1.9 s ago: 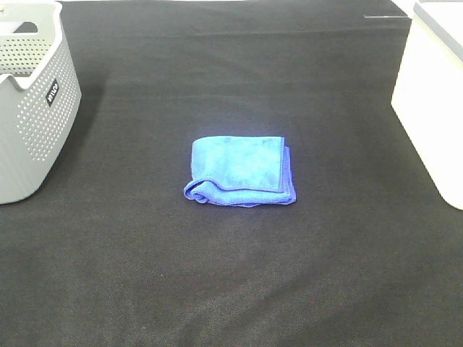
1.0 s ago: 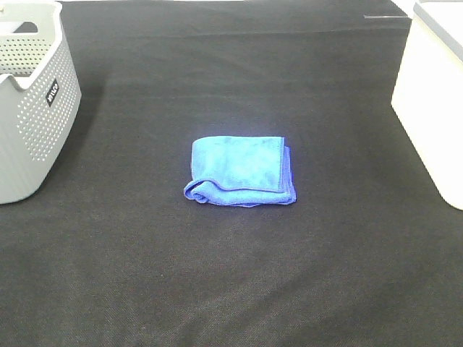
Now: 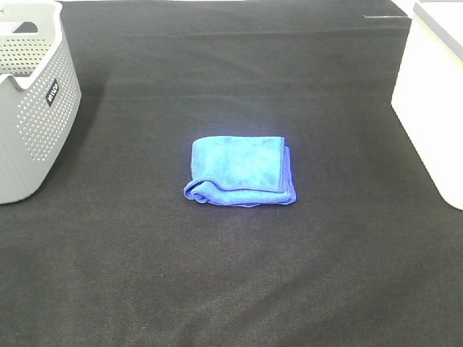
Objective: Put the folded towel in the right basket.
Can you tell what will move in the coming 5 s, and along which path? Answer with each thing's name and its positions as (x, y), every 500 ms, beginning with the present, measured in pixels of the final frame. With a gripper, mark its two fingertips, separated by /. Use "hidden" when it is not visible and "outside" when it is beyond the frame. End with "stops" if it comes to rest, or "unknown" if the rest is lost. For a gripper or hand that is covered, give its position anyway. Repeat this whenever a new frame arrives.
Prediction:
folded blue towel: (240, 171) (240, 171) (240, 171) (240, 171) (240, 171) (240, 171) (240, 171) (240, 171) (240, 171) (240, 171) (224, 173)
black robot gripper: outside outside outside outside outside outside (331, 53)/(407, 72) (295, 94)/(359, 114) (254, 142)/(304, 162) (246, 145)/(294, 168) (219, 163)/(238, 173)

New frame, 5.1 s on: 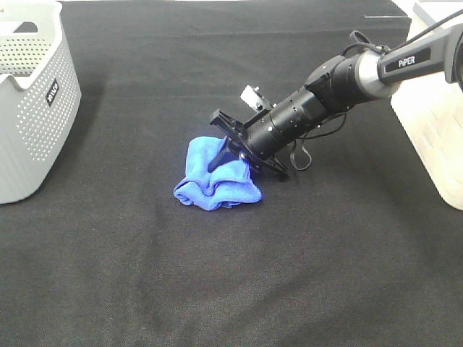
folded blue towel: (217, 174) (224, 155) (245, 75) hidden hidden hidden hidden hidden hidden hidden hidden
black robot gripper: (210, 170)/(218, 173) (216, 146)/(223, 150) (237, 67)/(244, 71) outside outside outside outside outside outside outside outside

